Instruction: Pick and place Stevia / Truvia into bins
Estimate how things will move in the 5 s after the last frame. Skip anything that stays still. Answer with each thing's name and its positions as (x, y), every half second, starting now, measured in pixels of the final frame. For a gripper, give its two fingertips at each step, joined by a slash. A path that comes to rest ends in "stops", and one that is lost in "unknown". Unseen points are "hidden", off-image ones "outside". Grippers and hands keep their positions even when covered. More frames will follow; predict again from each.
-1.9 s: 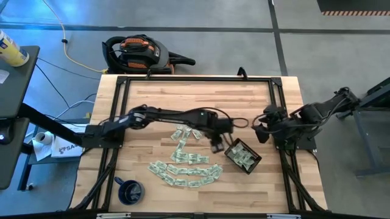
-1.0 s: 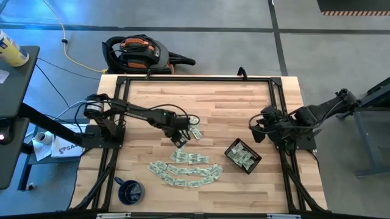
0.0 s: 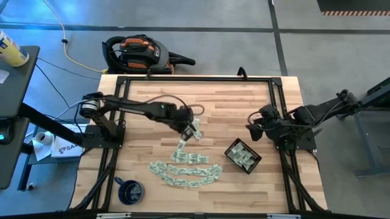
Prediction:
green sweetener packet: hidden hidden hidden (181, 124) (181, 124) hidden hidden hidden (241, 156) stops
robot's left gripper: (185, 128)/(186, 128) (234, 135)/(234, 135) (240, 149)/(241, 151) (207, 123)/(210, 130) (180, 120)/(184, 124) (177, 124)/(182, 128) (184, 120)/(184, 121) (233, 144)/(233, 145) (235, 148)/(236, 152) (209, 126)/(211, 134) (192, 110)/(193, 115)

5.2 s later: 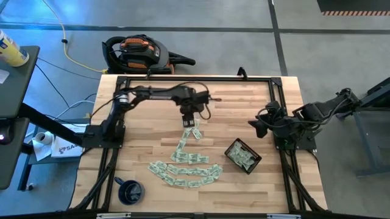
robot's left gripper: (187, 113)/(188, 119) (187, 116)/(188, 121) (194, 113)/(194, 113) (235, 140)/(235, 140) (232, 151)/(232, 152) (233, 151)/(234, 153) (223, 140)/(225, 147) (203, 129)/(205, 133) (196, 118)/(199, 123) (193, 125)/(195, 129) (216, 124)/(216, 125)
robot's right gripper: (249, 122)/(255, 117) (248, 120)/(254, 116) (246, 119)/(253, 115) (246, 120)/(252, 115) (247, 124)/(253, 119) (247, 124)/(253, 118) (248, 127)/(254, 121) (249, 128)/(255, 122) (249, 127)/(255, 122) (248, 126)/(255, 121) (248, 132)/(254, 126)

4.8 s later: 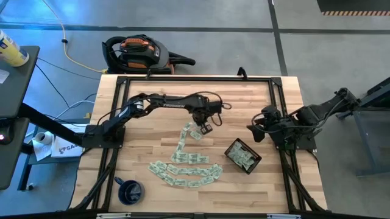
black mesh basket: (243, 156) (243, 156) (243, 156) (243, 155) (242, 155) (241, 155) (242, 155) (240, 153) (234, 146) (230, 142) (227, 140)
green sweetener packet: (240, 155) (240, 155) (240, 155) hidden (239, 154) (239, 154) (239, 154) (238, 152) (232, 146) (228, 141) (224, 139)
green sweetener packet: (242, 157) (242, 157) (242, 157) (242, 156) (241, 156) (241, 156) (241, 156) (240, 155) (234, 148) (230, 144) (226, 142)
green sweetener packet: (241, 153) (241, 153) (241, 153) hidden (241, 153) (240, 153) (241, 153) (239, 151) (233, 145) (229, 140) (225, 138)
green sweetener packet: hidden hidden hidden (243, 156) (243, 158) (243, 158) (243, 158) (242, 156) (235, 149) (232, 145) (228, 143)
robot's left gripper: (200, 122)/(200, 122) (237, 142)/(237, 143) (236, 150)/(237, 151) (236, 149)/(237, 152) (236, 147)/(237, 151) (231, 135)/(231, 140) (228, 136)/(228, 141) (230, 139)/(230, 143) (231, 135)/(232, 138) (207, 128)/(209, 131) (198, 121)/(199, 124)
robot's right gripper: (247, 127)/(254, 122) (250, 133)/(255, 128) (250, 135)/(256, 129) (251, 134)/(257, 128) (253, 134)/(259, 127) (251, 154)/(256, 148) (262, 179)/(267, 171) (251, 169)/(257, 162) (244, 159)/(250, 152) (241, 156)/(246, 149) (235, 150)/(239, 142)

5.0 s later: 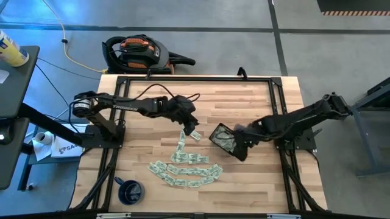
robot's left gripper: (198, 121)/(199, 124) (198, 119)/(199, 122) (196, 118)/(197, 121) (196, 116)/(197, 120) (196, 115)/(197, 119) (196, 115)/(197, 118) (195, 116)/(197, 119) (185, 114)/(188, 116) (185, 119)/(191, 124) (186, 121)/(189, 125) (201, 119)/(202, 120)
robot's right gripper: (235, 150)/(239, 142) (225, 142)/(230, 136) (222, 141)/(226, 135) (223, 136)/(226, 129) (224, 141)/(227, 133) (224, 140)/(228, 132) (226, 144)/(229, 136) (233, 124)/(239, 117) (235, 124)/(241, 118) (237, 123)/(244, 117) (242, 125)/(249, 119)

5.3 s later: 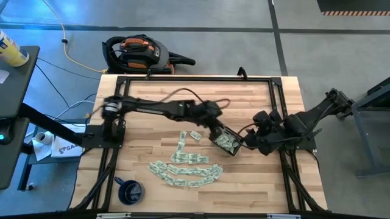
green sweetener packet: (196, 135) (196, 135) (196, 135) (196, 135) hidden hidden (225, 140) stops
robot's left gripper: (223, 124)/(223, 124) (234, 143)/(234, 143) (233, 142)/(236, 146) (198, 132)/(198, 138) (198, 133)/(196, 138) (194, 135)/(194, 135) (225, 130)/(225, 131) (222, 133)/(224, 137) (194, 148)/(196, 155) (173, 161)/(176, 166) (166, 160)/(168, 166)
robot's right gripper: (247, 129)/(253, 123) (248, 133)/(254, 127) (248, 134)/(254, 127) (249, 132)/(255, 126) (249, 133)/(255, 127) (249, 135)/(255, 128) (251, 135)/(257, 128) (248, 144)/(253, 137) (234, 173)/(233, 163) (220, 183)/(219, 174) (217, 178)/(217, 174)

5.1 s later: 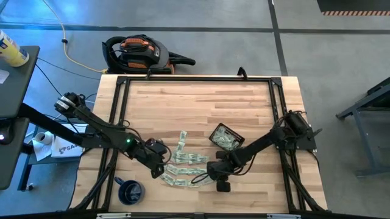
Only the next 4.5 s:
robot's left gripper: (165, 158)/(167, 164) (166, 156)/(168, 161) (155, 158)/(159, 162) (151, 163)/(151, 173) (151, 165)/(150, 167) (169, 153)/(169, 153) (188, 143)/(188, 146) (161, 154)/(159, 164) (155, 162)/(153, 168) (147, 161)/(147, 162)
robot's right gripper: (219, 177)/(219, 175) (227, 153)/(227, 153) (232, 142)/(232, 141) (222, 144)/(225, 133) (220, 145)/(225, 133) (235, 136)/(242, 125) (243, 140)/(249, 128) (242, 134)/(249, 123) (241, 131)/(248, 121) (240, 129)/(248, 119)

